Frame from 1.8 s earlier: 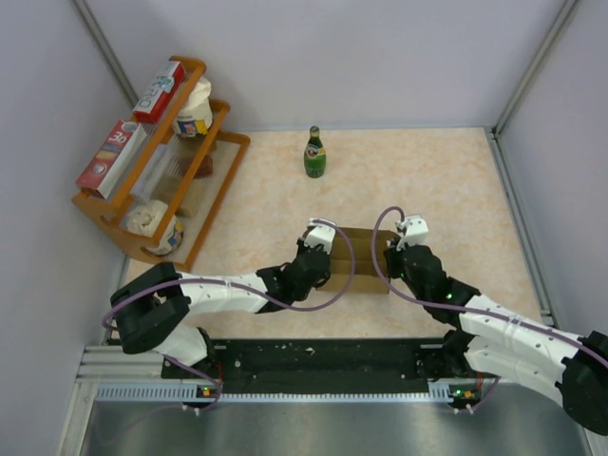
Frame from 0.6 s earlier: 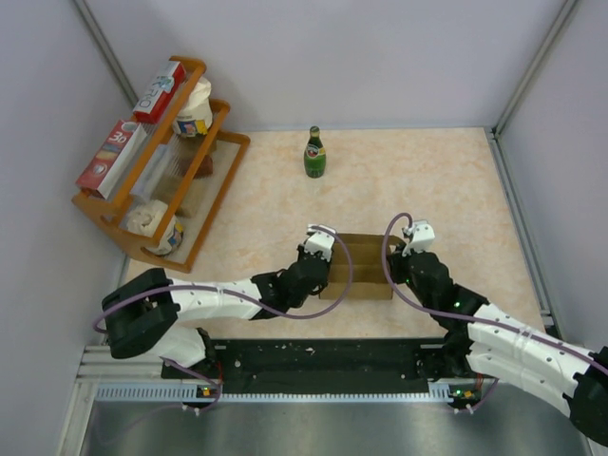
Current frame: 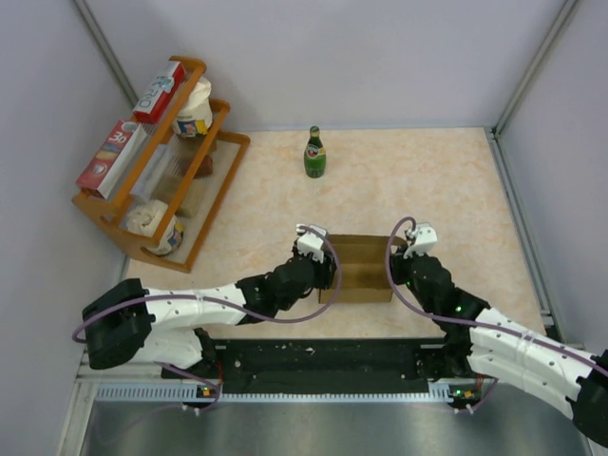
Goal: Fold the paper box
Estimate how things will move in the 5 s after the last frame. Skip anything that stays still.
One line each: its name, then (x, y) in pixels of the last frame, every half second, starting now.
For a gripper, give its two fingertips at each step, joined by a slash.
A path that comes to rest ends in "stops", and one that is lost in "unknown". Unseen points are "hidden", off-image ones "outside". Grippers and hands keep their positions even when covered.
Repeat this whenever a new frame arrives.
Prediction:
brown cardboard box: (358, 269) (357, 273) (356, 276) (356, 277) (354, 279) (352, 282) (351, 285) (350, 286) (346, 289) stops
robot's left gripper: (323, 256)/(338, 263) (319, 268)/(340, 279) (318, 274)/(344, 289) (318, 278)/(342, 293) (314, 283)/(335, 299) (310, 282)/(328, 301) (310, 236)/(335, 257) (326, 226)/(352, 239) (339, 250)/(349, 257) (313, 248)/(330, 258) (285, 265)/(304, 279)
robot's right gripper: (387, 255)/(387, 255) (386, 257)/(386, 257) (385, 257)/(385, 257) (387, 257)/(387, 257) (387, 257)/(387, 257) (384, 261)/(384, 261) (382, 263)/(383, 263) (383, 262)/(383, 262) (380, 264)/(380, 264) (378, 266)/(378, 266) (381, 269)/(381, 269)

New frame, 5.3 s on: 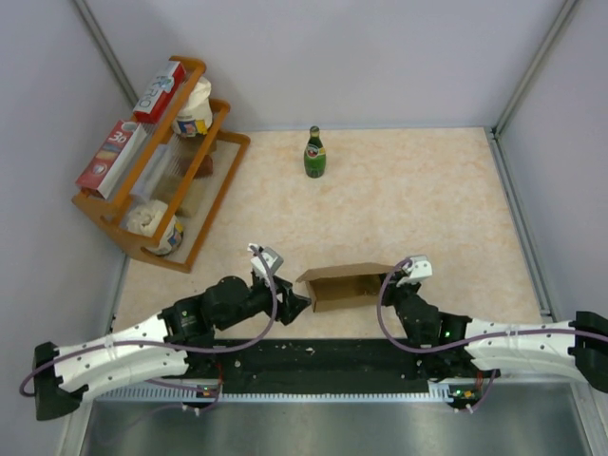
brown cardboard box: (346, 287) (347, 288) (346, 289) (345, 289) (345, 290) (345, 290) (345, 290) (347, 289) (346, 280) (347, 272) (346, 272)
robot's left gripper: (292, 285)/(310, 300) (290, 264)/(314, 280) (299, 264)/(321, 282) (292, 261)/(316, 279) (290, 262)/(310, 277) (297, 269)/(310, 280) (297, 274)/(312, 286) (305, 283)/(305, 283) (307, 271)/(307, 271) (313, 255)/(313, 255) (311, 258)/(312, 258)

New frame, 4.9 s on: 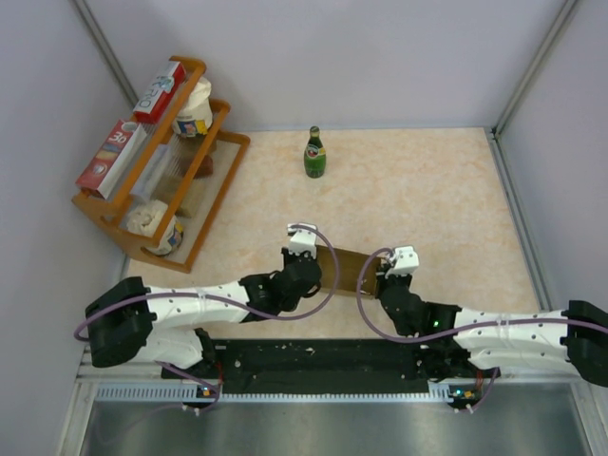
brown cardboard box: (346, 272) (344, 278) (341, 281) (340, 282) (341, 283) (340, 283) (338, 285) (336, 286) (335, 287) stops
robot's left gripper: (312, 256)/(312, 256) (305, 265)/(319, 268) (305, 273)/(313, 274) (307, 275)/(312, 276) (307, 276)/(312, 277) (307, 276)/(312, 277) (303, 277)/(317, 280) (296, 277)/(325, 285) (297, 292)/(325, 303) (304, 324)/(320, 345) (294, 284)/(315, 306)
robot's right gripper: (378, 265)/(378, 265) (375, 265)/(375, 265) (371, 267)/(373, 267) (365, 276)/(381, 271) (358, 292)/(370, 280) (355, 263)/(358, 262) (349, 260)/(351, 259) (347, 262)/(349, 261) (347, 269)/(349, 268) (343, 274)/(345, 273) (341, 290)/(342, 289)

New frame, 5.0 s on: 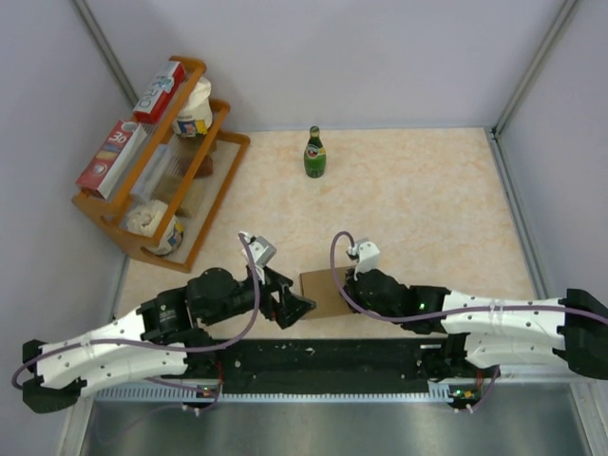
brown cardboard box: (334, 292) (337, 296) (341, 296) (341, 296) (341, 295) (342, 291) (344, 281) (347, 268) stops
robot's left gripper: (294, 283)/(315, 303) (292, 278)/(321, 292) (293, 281)/(323, 292) (292, 290)/(322, 298) (298, 291)/(325, 296) (301, 289)/(325, 294) (305, 266)/(329, 269) (310, 254)/(334, 258) (287, 244)/(316, 247) (284, 281)/(311, 285) (297, 278)/(322, 285)
robot's right gripper: (341, 291)/(343, 290) (346, 299)/(348, 298) (362, 271)/(378, 269) (362, 288)/(379, 286) (358, 289)/(372, 287) (358, 287)/(372, 286) (359, 274)/(373, 273) (364, 258)/(378, 258) (372, 252)/(395, 252) (375, 275)/(397, 275) (373, 275)/(391, 275)

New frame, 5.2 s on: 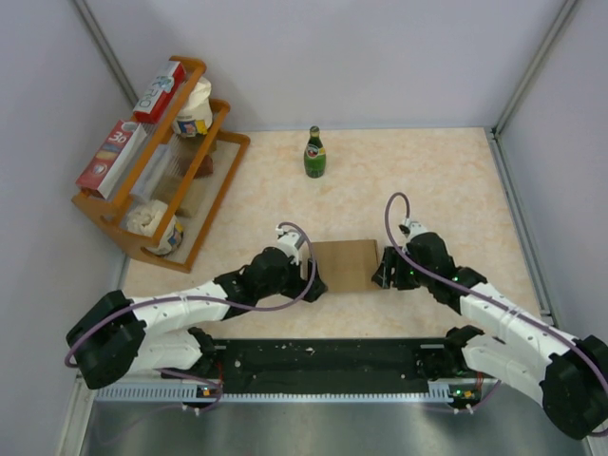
robot's left gripper: (302, 280)/(326, 288) (309, 281)/(330, 289) (311, 283)/(332, 290) (312, 283)/(333, 291) (312, 283)/(333, 291) (311, 284)/(331, 291) (309, 283)/(328, 290) (307, 283)/(326, 290) (305, 280)/(325, 287) (301, 279)/(321, 286) (291, 268)/(313, 275)

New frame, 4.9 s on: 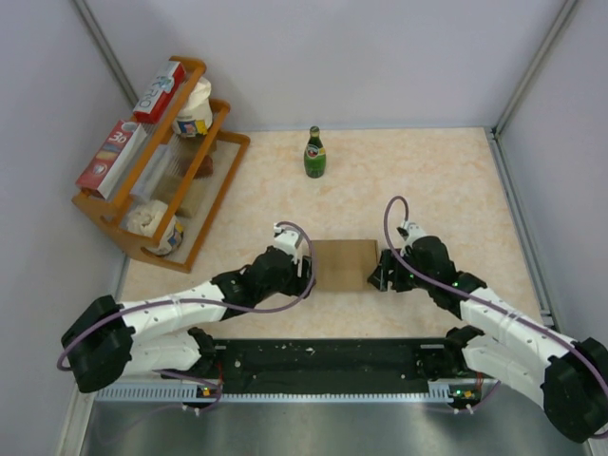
robot's left gripper: (293, 273)/(314, 280) (290, 239)/(311, 246) (338, 221)/(338, 221) (348, 217)/(348, 217) (336, 232)/(336, 232) (329, 246)/(329, 246) (325, 255)/(325, 255) (320, 256)/(320, 256) (308, 242)/(317, 244) (316, 243)/(327, 247) (322, 252)/(329, 256)
robot's right gripper: (369, 279)/(387, 277) (373, 268)/(388, 265) (364, 268)/(368, 267) (357, 283)/(358, 283) (353, 282)/(354, 282) (353, 284)/(353, 284) (353, 287)/(353, 287) (355, 283)/(355, 283) stops

